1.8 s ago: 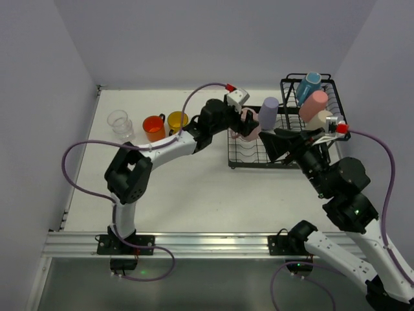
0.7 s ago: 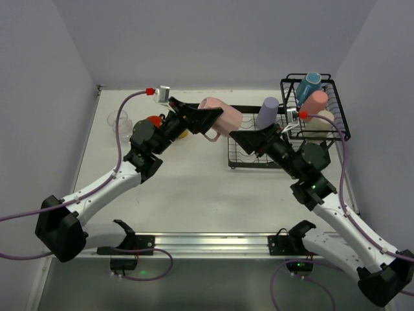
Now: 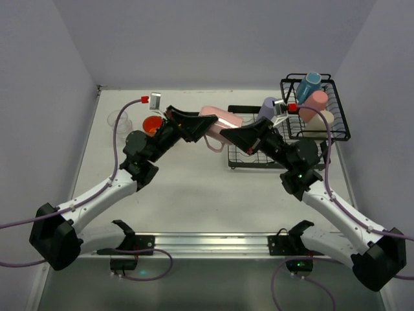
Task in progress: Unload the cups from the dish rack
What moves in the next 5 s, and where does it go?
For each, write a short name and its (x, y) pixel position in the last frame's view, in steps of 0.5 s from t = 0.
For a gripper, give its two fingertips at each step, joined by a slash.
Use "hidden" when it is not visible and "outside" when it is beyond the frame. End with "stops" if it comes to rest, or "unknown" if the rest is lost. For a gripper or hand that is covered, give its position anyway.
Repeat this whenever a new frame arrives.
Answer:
pale pink mug: (221, 126) (215, 123) (209, 119) (207, 123) (206, 127) stops
robot's left gripper: (210, 112)/(216, 115) (172, 113)/(191, 116) (146, 133)/(171, 137) (147, 141)/(172, 146) (147, 140)/(172, 147) (147, 141)/(172, 147) (147, 140)/(172, 147) (152, 140)/(175, 149) (153, 141)/(176, 151) (156, 141)/(179, 152) (167, 142)/(187, 153)
robot's right gripper: (222, 129)/(222, 129) (213, 124)/(214, 124) (200, 118)/(201, 118) (200, 127)/(201, 126) (199, 130)/(201, 129) (192, 125)/(202, 120) (217, 92)/(241, 84) (308, 111)/(334, 122) (309, 113)/(333, 124) (316, 114)/(334, 122) (325, 105)/(344, 113)

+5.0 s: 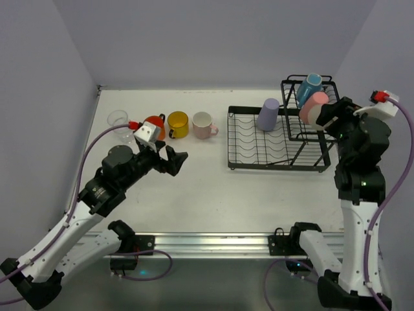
cream tumbler: (322, 117) (273, 122) (229, 130) (207, 129) (176, 138) (147, 155) (147, 161) stops
robot's left gripper: (166, 142)/(187, 153) (199, 137)/(212, 149) (214, 139)/(218, 146) (213, 136)/(213, 137) (179, 136)/(181, 136) (155, 159)/(157, 159) (152, 163)/(158, 163) (141, 147)/(164, 147) (155, 123)/(175, 131) (168, 141)/(183, 156) (170, 142)/(186, 159)
robot's right gripper: (326, 105)/(345, 114) (274, 114)/(285, 115) (234, 121)/(236, 121) (219, 127)/(219, 128) (213, 152)/(220, 153) (222, 161)/(234, 157) (223, 162)/(236, 158) (225, 161)/(239, 156) (257, 117)/(280, 117) (312, 94)/(338, 105) (309, 90)/(332, 99)

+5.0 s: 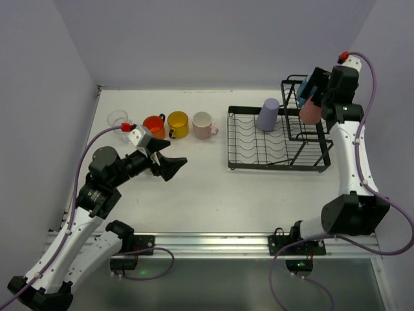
salmon pink tumbler: (314, 108) (308, 108) (302, 108) (230, 133) (209, 136) (185, 128) (158, 136) (144, 145) (145, 152) (146, 157) (146, 157)
robot's left gripper: (170, 142)/(186, 159) (171, 142)/(187, 158) (178, 142)/(192, 156) (200, 138)/(206, 149) (207, 140)/(209, 145) (193, 128)/(194, 129) (154, 142)/(156, 142) (153, 147)/(155, 147) (153, 154)/(155, 154) (150, 158)/(156, 159) (141, 148)/(165, 150)
robot's right gripper: (308, 90)/(331, 99) (310, 96)/(328, 103) (313, 95)/(330, 103) (233, 123)/(238, 122) (215, 128)/(215, 128) (209, 142)/(213, 143) (218, 159)/(230, 156) (221, 162)/(233, 159) (221, 162)/(234, 158) (221, 161)/(235, 158) (223, 160)/(237, 156)

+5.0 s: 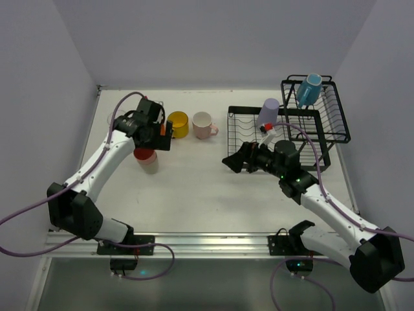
blue mug: (309, 89) (309, 89) (309, 89) (309, 89) (309, 89) (310, 89) (299, 95) (244, 120) (221, 133) (207, 138) (190, 145)
robot's left gripper: (142, 145)/(165, 148) (157, 124)/(179, 131) (168, 139)/(186, 150) (173, 141)/(190, 154) (173, 141)/(190, 153) (173, 141)/(190, 153) (179, 143)/(195, 154) (199, 138)/(207, 144) (213, 140)/(215, 142) (212, 139)/(213, 139) (188, 149)/(190, 149)
robot's right gripper: (223, 160)/(238, 156) (231, 130)/(252, 128) (301, 70)/(328, 79) (299, 78)/(323, 85) (302, 80)/(323, 86) (303, 82)/(322, 88) (309, 75)/(330, 83) (235, 117)/(243, 119) (217, 130)/(220, 132) (211, 133)/(216, 137) (228, 144)/(244, 143)

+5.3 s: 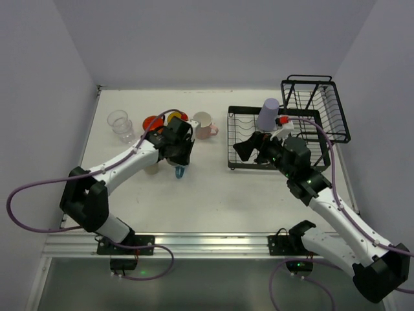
lavender tumbler: (268, 115) (268, 115) (268, 115) (268, 115) (268, 115) (268, 115) (268, 115) (268, 115) (268, 115) (267, 115) (258, 96)
robot's left gripper: (186, 162)/(188, 162) (184, 162)/(188, 164) (175, 153)/(195, 161) (165, 127)/(187, 137) (181, 142)/(199, 153) (226, 116)/(243, 125) (253, 101)/(268, 114) (263, 104)/(277, 117) (265, 98)/(280, 110) (267, 101)/(277, 109) (255, 81)/(268, 92)
robot's right gripper: (235, 145)/(253, 144) (235, 142)/(255, 141) (236, 129)/(257, 129) (236, 108)/(260, 110) (237, 90)/(261, 93) (273, 88)/(299, 89) (263, 110)/(286, 109) (265, 108)/(288, 105) (258, 109)/(280, 105) (256, 109)/(279, 105) (250, 110)/(271, 106)

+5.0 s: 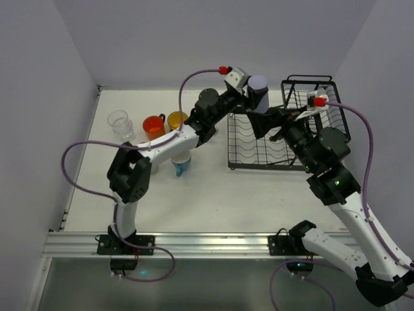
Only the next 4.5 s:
lavender tumbler: (257, 95) (228, 106) (226, 120) (227, 120) (224, 130) (212, 141) (211, 149) (211, 153) stops
robot's left gripper: (254, 78)/(267, 89) (215, 86)/(227, 93) (213, 98)/(218, 107) (197, 114)/(207, 123) (140, 124)/(165, 128) (133, 141)/(160, 145) (125, 141)/(151, 143) (124, 140)/(151, 143) (126, 138)/(152, 141) (118, 118)/(145, 123)
robot's right gripper: (249, 111)/(270, 107) (247, 134)/(257, 127) (233, 139)/(235, 131) (227, 123)/(228, 122) (221, 134)/(223, 134) (206, 149)/(207, 148) (206, 157)/(207, 156) (202, 161)/(210, 155) (200, 134)/(223, 121) (296, 137)/(318, 129)

